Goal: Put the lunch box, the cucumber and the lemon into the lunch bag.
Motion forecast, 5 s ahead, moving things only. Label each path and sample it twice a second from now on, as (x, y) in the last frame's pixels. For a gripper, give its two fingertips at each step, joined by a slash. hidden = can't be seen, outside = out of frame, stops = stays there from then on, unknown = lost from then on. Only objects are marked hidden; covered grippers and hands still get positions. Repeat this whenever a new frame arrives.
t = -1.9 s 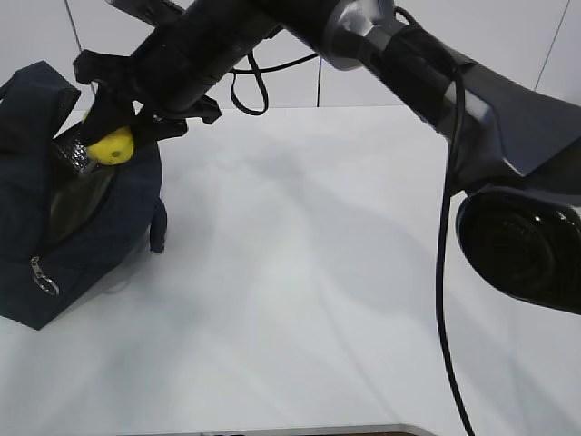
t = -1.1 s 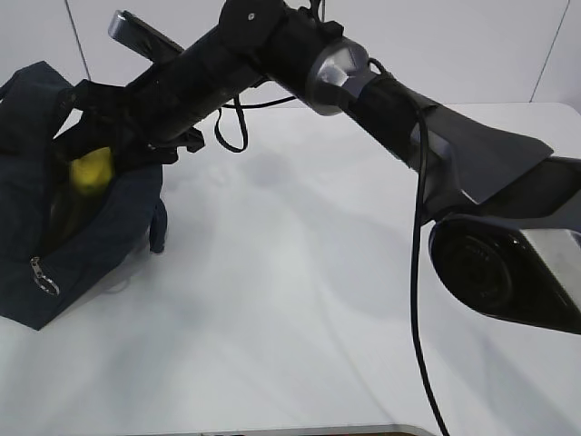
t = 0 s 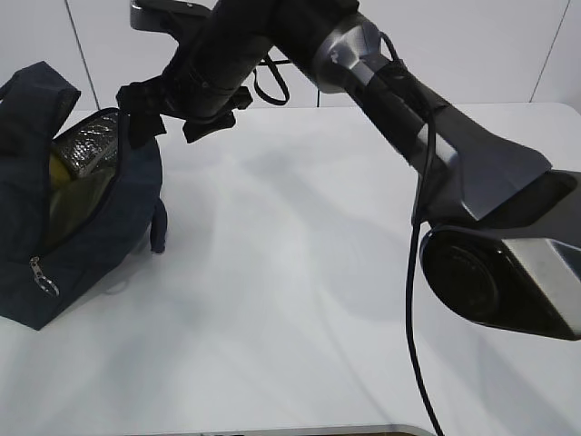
yellow lemon: (54, 173) (54, 173) (54, 173) (116, 149) hidden (238, 159) (274, 169) (282, 175) hidden hidden hidden
navy lunch bag: (65, 200) (65, 200) (65, 198) (122, 165) (171, 157) (240, 173) (279, 190) (288, 194) stops
robot's left gripper: (22, 150)/(22, 150) (22, 150)/(22, 150) (22, 151)/(22, 151) (54, 118)/(54, 118) (148, 91)/(148, 91) (197, 108)/(198, 108) (246, 147)/(246, 146) (244, 156)/(249, 142) (241, 154)/(250, 129) (215, 123)/(222, 95) (184, 92)/(195, 67)
robot's right gripper: (135, 141)/(183, 137) (131, 169)/(176, 165) (150, 167)/(152, 167) (171, 101)/(172, 101) (219, 83)/(219, 83) (309, 86)/(309, 86) (328, 100)/(329, 99) (315, 107)/(336, 99) (308, 74)/(340, 65) (307, 15)/(345, 10) (363, 52)/(403, 43)

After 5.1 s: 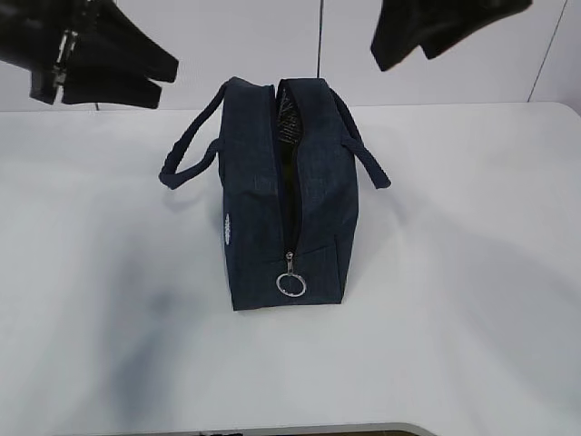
robot's left gripper: (170, 99)/(183, 78) (92, 90)/(109, 76) (81, 90)/(99, 76) (81, 90)/(99, 77) (81, 91)/(99, 77) (81, 91)/(99, 77) (81, 91)/(99, 77) (81, 91)/(99, 77) (81, 91)/(99, 77) (78, 87)/(96, 73) (78, 87)/(95, 73)
robot's right gripper: (379, 62)/(419, 52) (402, 113)/(439, 99) (412, 162)/(447, 146) (363, 197)/(394, 174) (327, 278)/(353, 255) (306, 317)/(329, 294) (288, 307)/(310, 286) (268, 307)/(289, 283) (259, 308)/(280, 286) (258, 309)/(280, 288) (263, 303)/(282, 285)

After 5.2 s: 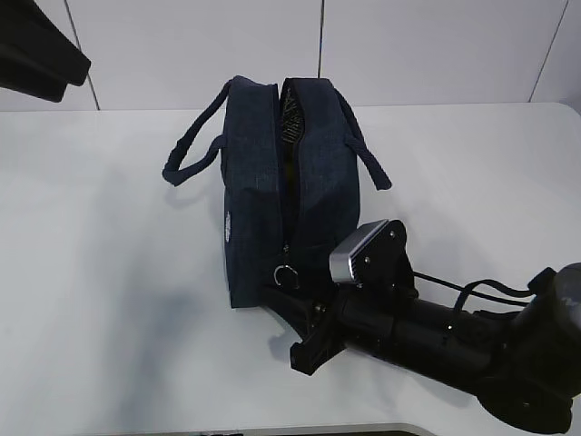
robot's left gripper: (77, 88)/(94, 75) (118, 131)/(138, 125) (106, 199)/(127, 201) (103, 299)/(125, 305) (196, 292)/(216, 303) (246, 279)/(274, 295) (267, 275)/(271, 277) (268, 274)/(270, 275) (266, 267)/(267, 268) (265, 267)/(266, 268) (255, 284)/(257, 285)
robot's right gripper: (267, 298)/(281, 285) (276, 289)/(276, 289) (288, 298)/(288, 297) (286, 272)/(287, 272) (292, 268)/(293, 268) (296, 274)/(296, 274) (298, 271)/(298, 271) (298, 258)/(299, 258) (299, 240)/(299, 240) (299, 218)/(300, 218) (293, 170)/(293, 170)

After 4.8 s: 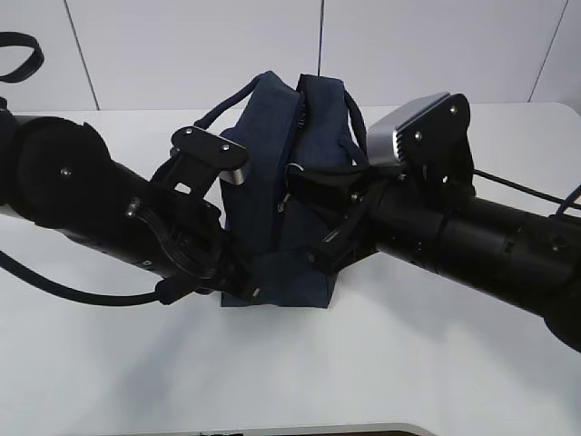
navy lunch bag: (285, 193) (281, 196) (282, 197) (282, 197) (282, 197) (282, 197) (282, 198) (277, 202) (270, 206) (266, 208) (265, 209)
robot's left gripper: (259, 278)/(261, 279) (254, 285)/(256, 286) (254, 285)/(256, 286) (255, 282)/(257, 283) (255, 283)/(256, 283) (255, 283)/(256, 283) (254, 284)/(256, 285) (242, 285)/(245, 287) (197, 264)/(228, 272) (138, 188)/(170, 187) (180, 126)/(210, 122)
robot's right gripper: (295, 183)/(295, 183) (285, 135)/(285, 135) (282, 96)/(282, 96) (296, 63)/(297, 62) (288, 49)/(289, 48) (291, 42)/(292, 42) (293, 61)/(294, 61) (292, 66)/(293, 66) (286, 74)/(287, 74) (284, 81)/(284, 81) (284, 83)/(284, 83)

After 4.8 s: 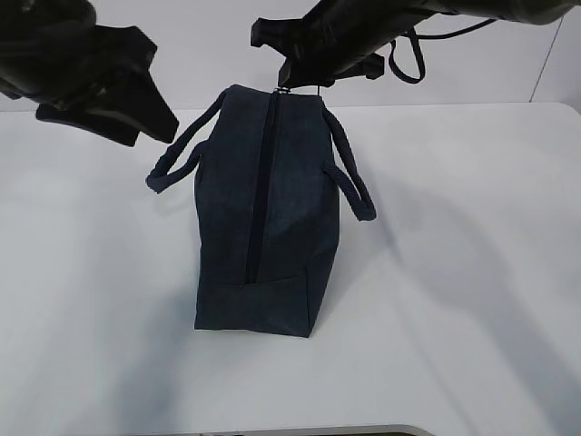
navy lunch bag: (266, 209) (264, 209) (263, 210) (260, 211) (256, 217) (253, 222) (251, 226) (249, 231) stops
robot's left gripper: (156, 138)/(187, 135) (211, 136)/(236, 132) (231, 144)/(254, 138) (236, 148)/(238, 148) (231, 163)/(232, 163) (226, 174)/(227, 174) (226, 175)/(226, 175) (225, 173)/(226, 173) (225, 166)/(231, 166) (233, 134)/(258, 133) (252, 151)/(253, 151)
robot's right gripper: (284, 83)/(284, 83) (280, 60)/(280, 60) (280, 61)/(281, 61) (280, 62)/(280, 63) (277, 92)/(277, 92) (271, 73)/(271, 73) (272, 83)/(273, 83) (285, 107)/(286, 107) (286, 116)/(286, 116) stops

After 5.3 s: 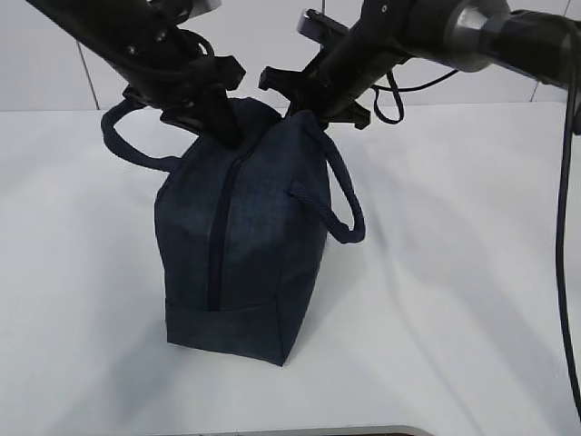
navy lunch bag: (242, 231) (232, 231) (229, 231) stops
robot's left gripper: (251, 145)/(251, 145) (248, 142)/(248, 142) (246, 144)/(246, 144) (231, 147)/(246, 147) (201, 150)/(226, 152) (136, 86)/(168, 87) (25, 45)/(58, 45) outside stops
robot's right gripper: (288, 134)/(289, 134) (289, 139)/(289, 139) (294, 129)/(296, 130) (317, 79)/(347, 79) (312, 2)/(346, 5) outside outside outside outside stops

